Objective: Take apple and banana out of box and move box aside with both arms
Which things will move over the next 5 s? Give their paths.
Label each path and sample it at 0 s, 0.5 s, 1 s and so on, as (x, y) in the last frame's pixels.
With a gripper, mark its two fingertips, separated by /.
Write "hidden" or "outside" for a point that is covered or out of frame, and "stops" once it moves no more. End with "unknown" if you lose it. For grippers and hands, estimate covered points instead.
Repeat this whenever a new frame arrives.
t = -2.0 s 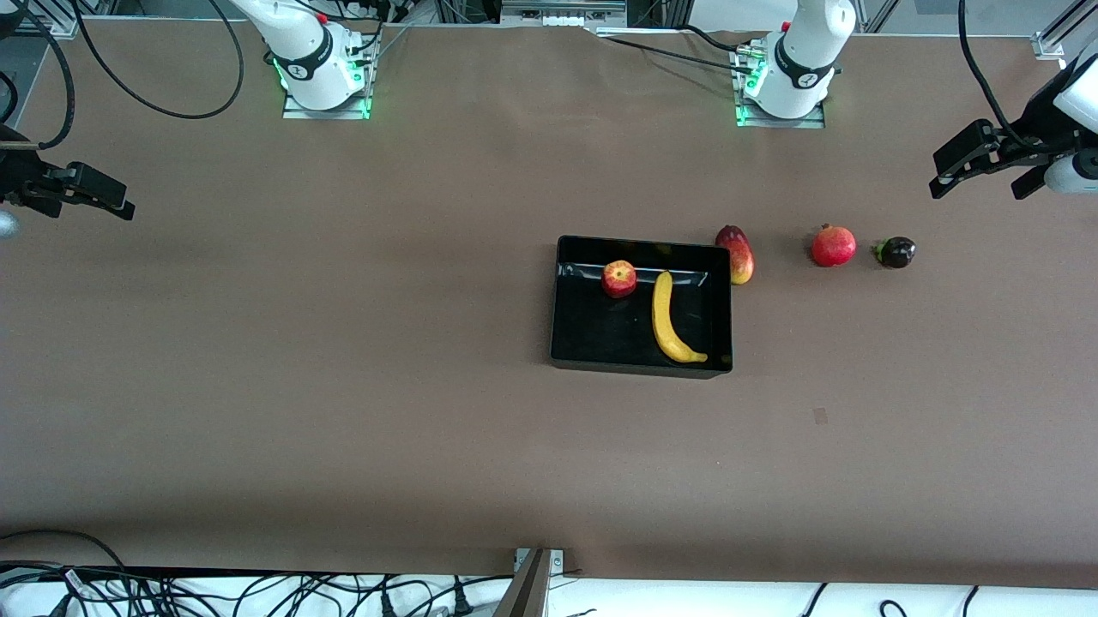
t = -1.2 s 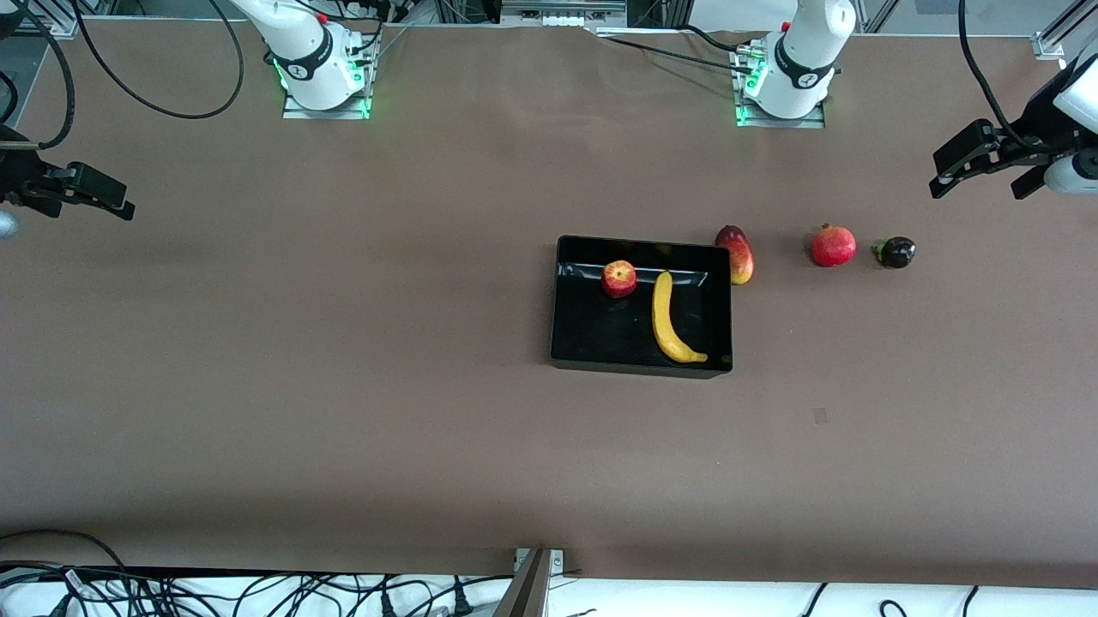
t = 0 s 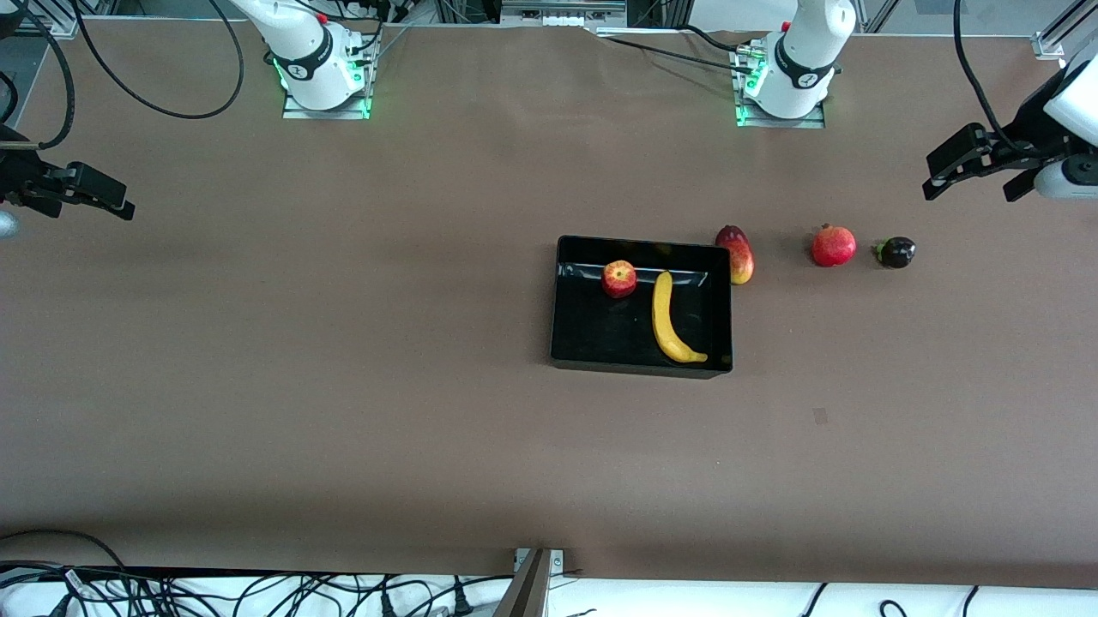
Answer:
red-yellow apple: (619, 278) (619, 278) (619, 278) (619, 278) (619, 278) hidden hidden hidden (727, 320) (852, 362) (847, 386)
robot's left gripper: (927, 194)/(1001, 196) (811, 255)/(875, 251) (692, 305)/(745, 296) (642, 305)/(689, 291) (606, 286)/(649, 275) (598, 283)/(640, 273) (600, 277)/(630, 270) (608, 275)/(636, 268) (706, 313)/(739, 306) (835, 353)/(868, 354) (826, 380)/(857, 382)

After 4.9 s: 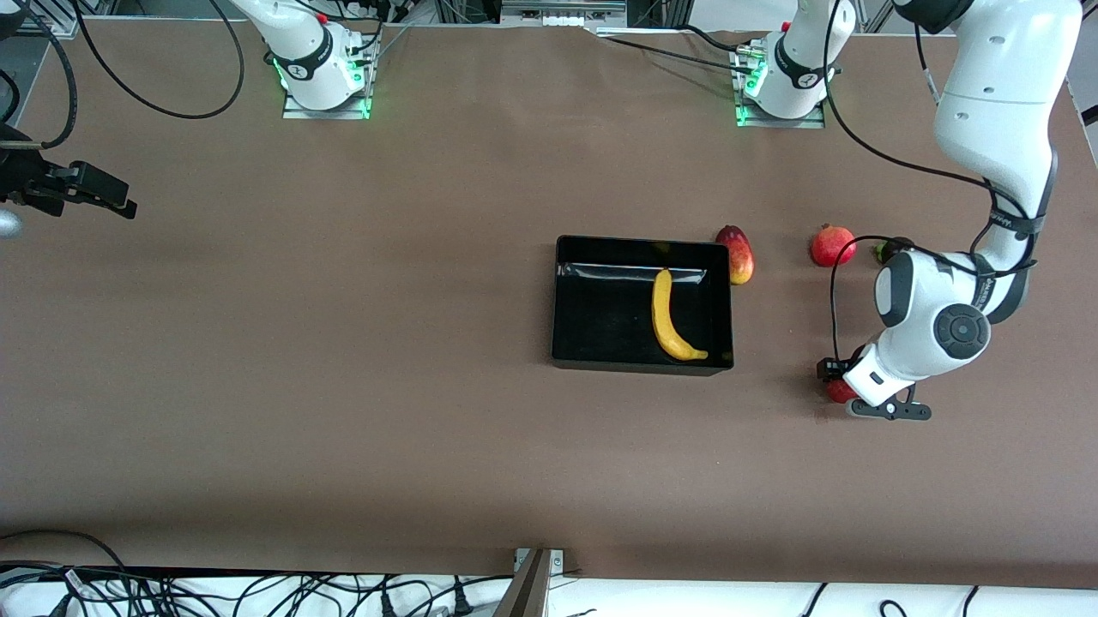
yellow banana: (669, 319) (669, 319) (669, 319) (669, 319) (669, 319) (669, 319) (670, 317) (725, 317) (831, 321) (924, 336) (930, 374)
robot's left gripper: (826, 378)/(857, 380) (834, 383)/(866, 385) (841, 380)/(889, 381) (726, 345)/(774, 333) (655, 328)/(698, 317) (652, 329)/(693, 318) (658, 330)/(674, 324) (662, 320)/(678, 314) (761, 314)/(781, 310) (908, 345)/(928, 346) (895, 393)/(914, 395)
robot's right gripper: (63, 210)/(130, 212) (64, 210)/(130, 212) (64, 210)/(131, 212) (65, 210)/(132, 212) (66, 210)/(132, 212) (66, 210)/(133, 212) (67, 210)/(134, 212) (68, 209)/(135, 211) (79, 207)/(146, 208) (150, 212)/(215, 204) (358, 271)/(415, 264)

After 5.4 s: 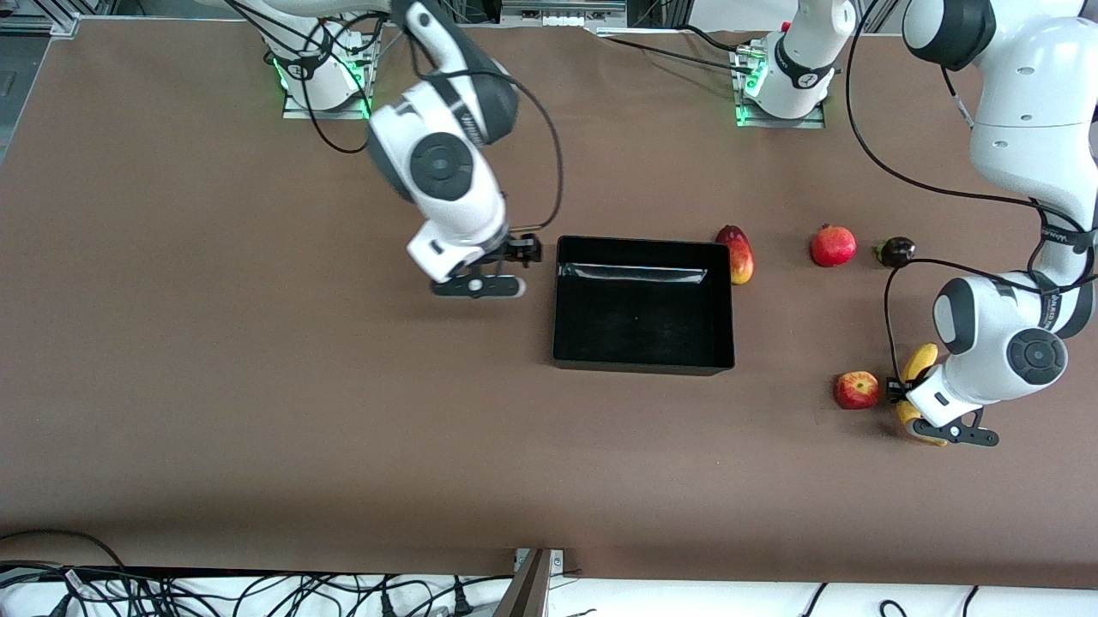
black box: (643, 305) (643, 305) (643, 306) (593, 316) (472, 332) (335, 325) (310, 310) stops
robot's left gripper: (894, 399)/(912, 402) (890, 400)/(918, 405) (900, 386)/(951, 394) (939, 313)/(1001, 320) (939, 224)/(1016, 237) (932, 163)/(1011, 179) (926, 146)/(1004, 158) (939, 149)/(1017, 154) (947, 151)/(1024, 153) stops
robot's right gripper: (469, 263)/(522, 263) (532, 280)/(572, 281) (555, 287)/(561, 287) (532, 290)/(535, 290) (367, 308)/(370, 308) (240, 302)/(243, 302) (222, 288)/(225, 288) (227, 286)/(230, 286) (206, 275)/(235, 275) (111, 261)/(173, 255) (69, 254)/(138, 257)

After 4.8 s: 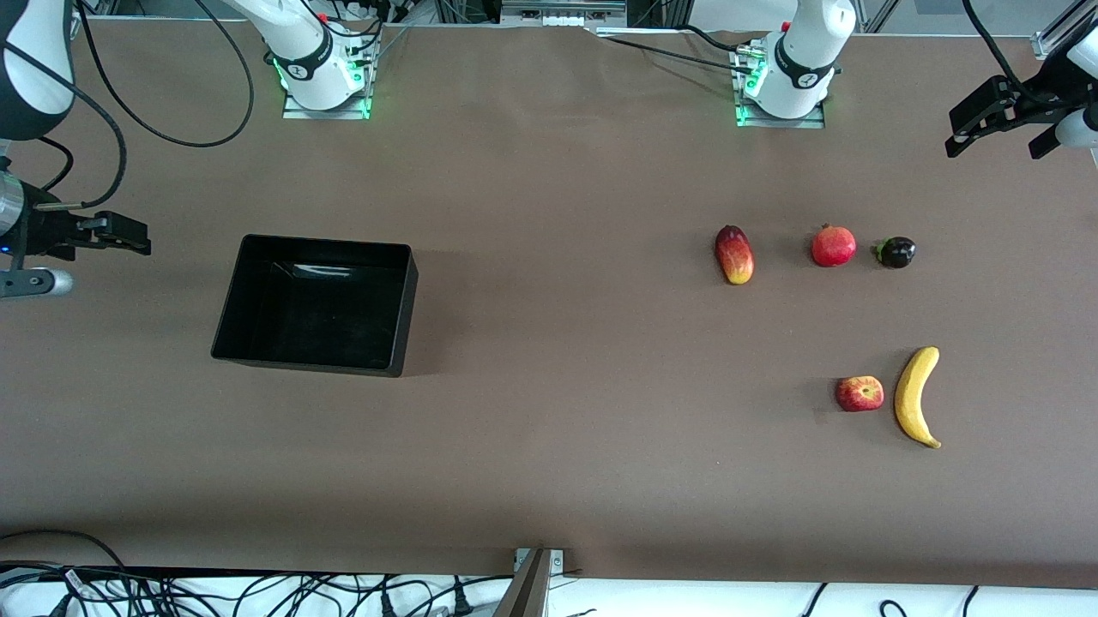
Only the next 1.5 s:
robot's right gripper: (75, 252)/(144, 248) (68, 253)/(137, 260) (84, 232)/(152, 237) unknown

